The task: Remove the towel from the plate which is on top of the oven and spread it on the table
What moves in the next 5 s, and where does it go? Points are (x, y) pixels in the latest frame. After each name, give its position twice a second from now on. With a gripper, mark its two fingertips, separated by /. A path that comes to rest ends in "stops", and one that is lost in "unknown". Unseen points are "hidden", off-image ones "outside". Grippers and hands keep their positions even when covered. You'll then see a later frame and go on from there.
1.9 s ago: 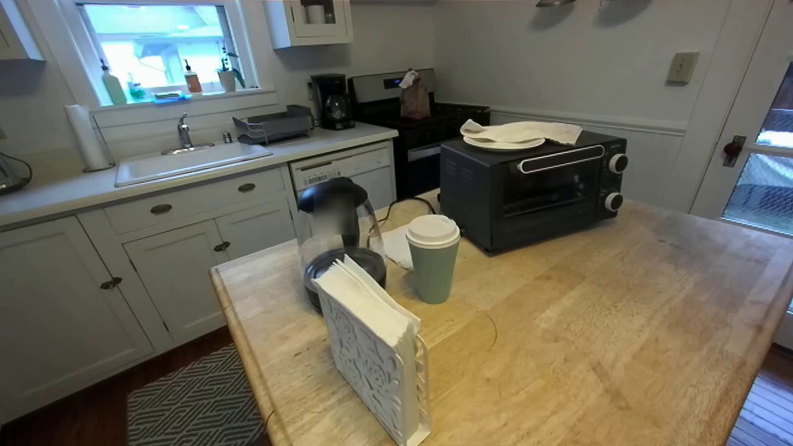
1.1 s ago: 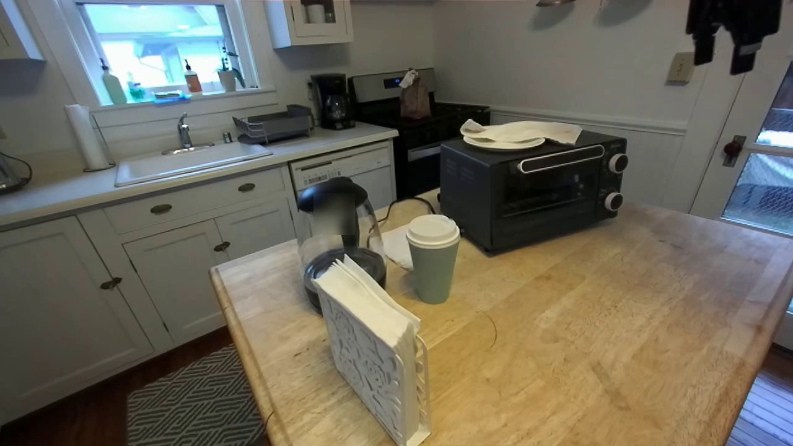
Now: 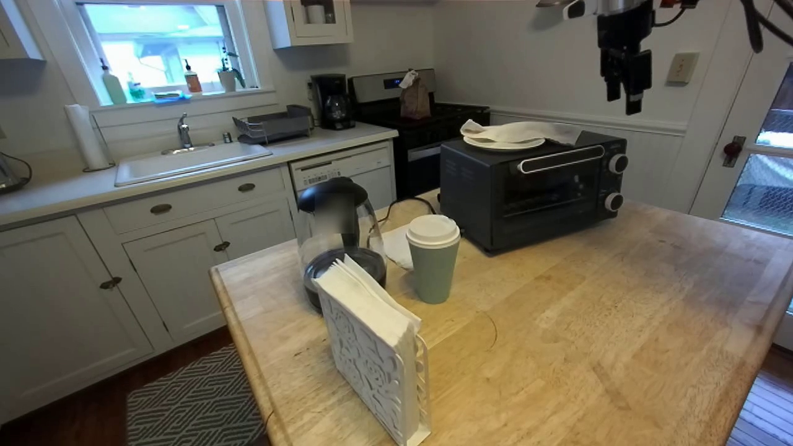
white towel: (522, 131) (522, 131) (522, 131) (522, 131) (522, 131) (521, 131) (519, 131) (519, 129) (546, 124) (579, 127) (584, 143)
gripper: (615, 99)/(632, 112) (598, 104)/(599, 124) (589, 105)/(585, 126) (574, 120)/(569, 138) (569, 124)/(564, 142) (570, 134)/(566, 145) (570, 141)/(569, 142) (563, 134)/(563, 135) (608, 98)/(609, 99) (629, 91)/(631, 91) (666, 113)/(670, 112)

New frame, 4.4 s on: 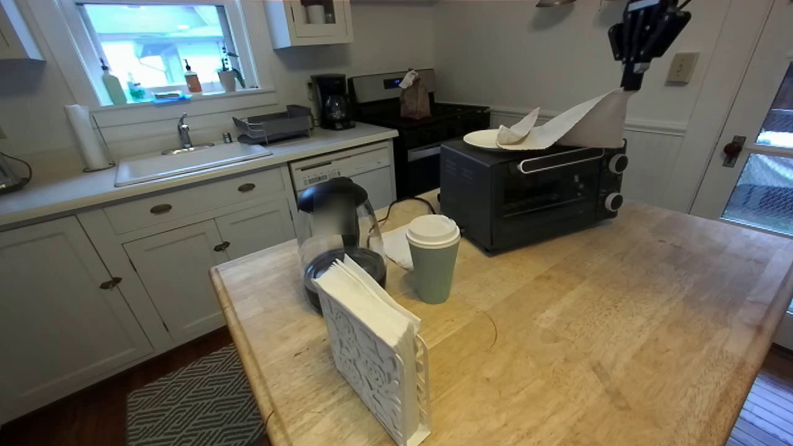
white towel: (577, 124) (583, 140) (589, 156) (595, 191) (616, 258) (616, 260) (581, 182) (577, 179) (599, 187) (657, 151) (743, 132)
toaster oven door: (551, 192) (551, 192) (551, 192) (559, 200) (576, 230) (576, 234) (561, 200) (553, 193) stops
gripper: (631, 90)/(632, 90) (649, 108)/(652, 107) (683, 118)/(686, 117) (643, 156)/(647, 155) (667, 220)/(672, 220) (590, 210)/(593, 211) (546, 116)/(549, 116) (557, 140)/(560, 141) (613, 104)/(616, 105) (713, 25)/(715, 26) outside

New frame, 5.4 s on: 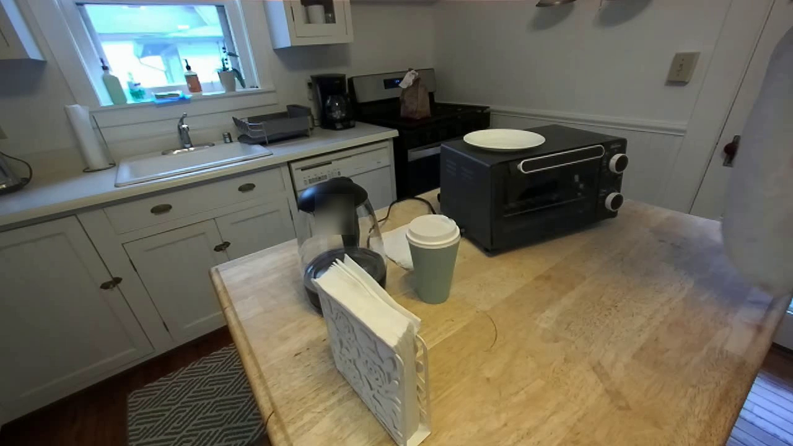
white towel: (771, 180) (643, 258) (622, 285) (601, 302) (600, 317) (603, 331) stops
gripper: outside (701, 135)/(703, 136) (675, 174)/(678, 175) (575, 225)/(580, 227) (532, 236)/(582, 250) (604, 200)/(706, 199) (637, 223)/(721, 240) (645, 231)/(723, 253) (671, 224)/(727, 246) (645, 225)/(688, 250) (639, 229)/(683, 255)

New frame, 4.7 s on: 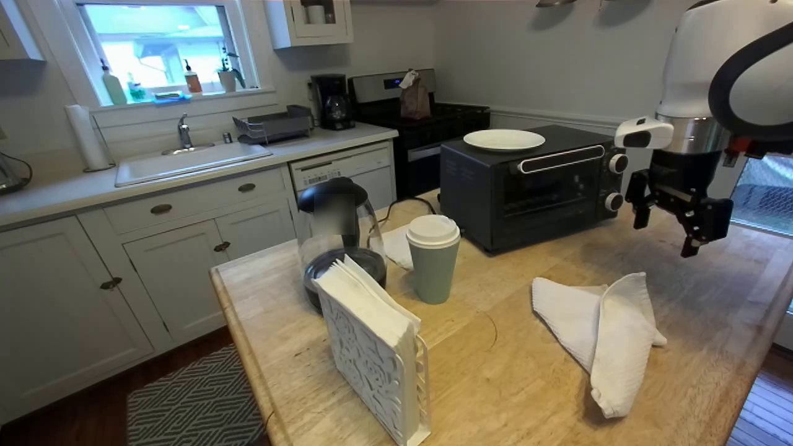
white towel: (603, 332) (603, 332) (603, 332) (603, 332) (603, 332) (603, 332) (603, 332) (603, 335) (616, 348) (636, 371) (642, 379)
gripper: (640, 228)/(685, 254) (621, 244)/(664, 273) (595, 285)/(624, 314) (592, 275)/(626, 312) (597, 274)/(638, 313) (603, 253)/(645, 283) (617, 279)/(641, 293) (635, 287)/(637, 289) (674, 292)/(678, 293) (736, 278)/(757, 281) (677, 276)/(755, 288)

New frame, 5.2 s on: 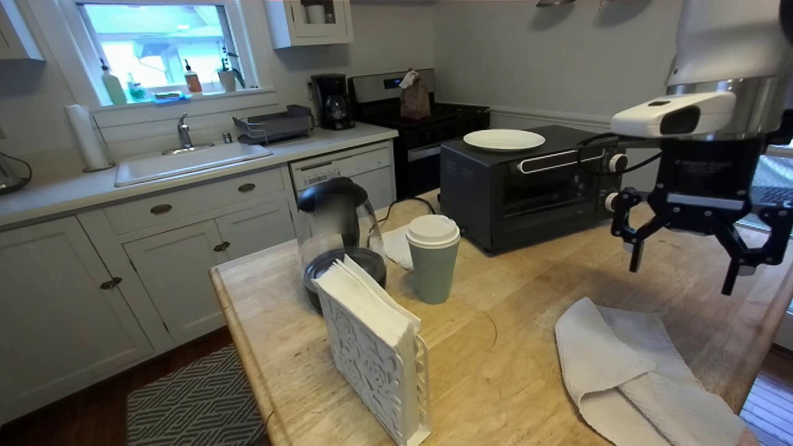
gripper: (639, 269)/(721, 288) (618, 275)/(696, 300) (617, 274)/(696, 296) (586, 244)/(651, 271) (590, 266)/(662, 288) (587, 285)/(662, 305) (614, 335)/(698, 345) (625, 329)/(699, 334) (618, 329)/(689, 335) (620, 337)/(691, 342) (607, 344)/(677, 351)

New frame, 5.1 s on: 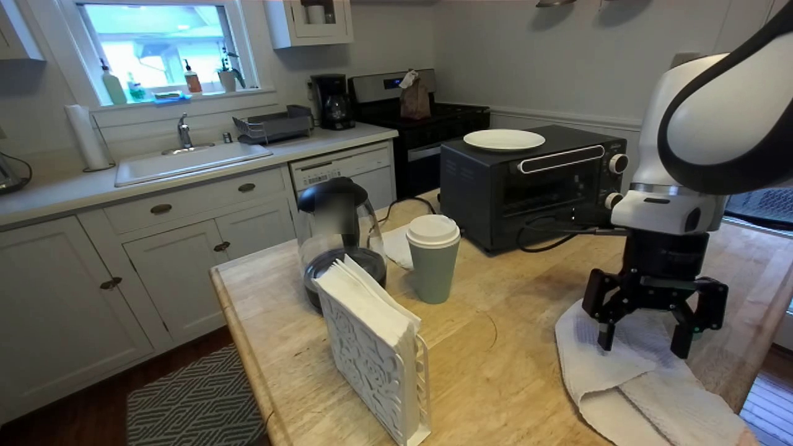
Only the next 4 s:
white towel: (642, 379) (643, 381) (645, 382) (646, 382) (647, 379) (651, 381) (650, 379) (634, 365) (567, 369)
gripper: (607, 348)/(674, 354) (623, 369)/(653, 371) (627, 368)/(634, 368) (627, 357)/(634, 357) (627, 348)/(633, 348) (636, 344)/(645, 342) (637, 336)/(641, 335) (539, 293)/(543, 293) (477, 282)/(503, 287)

